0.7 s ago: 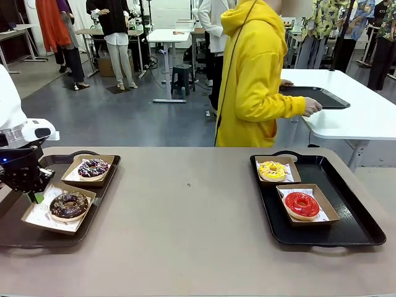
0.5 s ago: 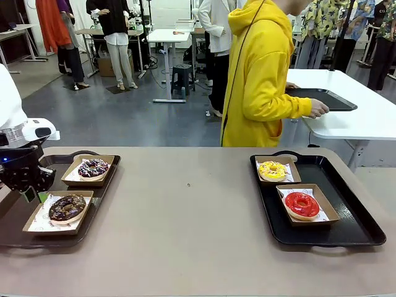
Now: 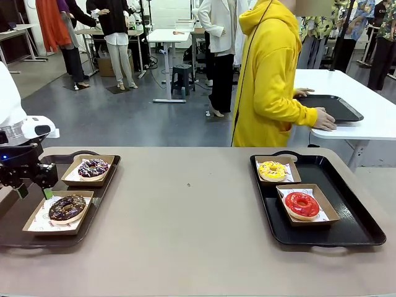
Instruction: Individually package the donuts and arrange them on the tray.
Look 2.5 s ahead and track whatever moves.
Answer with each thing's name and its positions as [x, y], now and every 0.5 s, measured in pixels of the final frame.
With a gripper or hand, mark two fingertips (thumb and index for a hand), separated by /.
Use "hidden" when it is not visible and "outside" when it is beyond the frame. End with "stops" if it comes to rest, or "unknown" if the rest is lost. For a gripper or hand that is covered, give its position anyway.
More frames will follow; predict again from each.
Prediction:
empty black tray: [325, 108] [335, 112] stops
human hand on the left: [307, 95]/[314, 90] [311, 101]/[321, 95] [313, 100]/[321, 95] stops
human hand on the right: [325, 110]/[335, 121] [334, 114]/[345, 124] stops
robot's left gripper: [52, 196]/[21, 194] [50, 184]/[20, 187] [3, 138]/outside outside outside outside

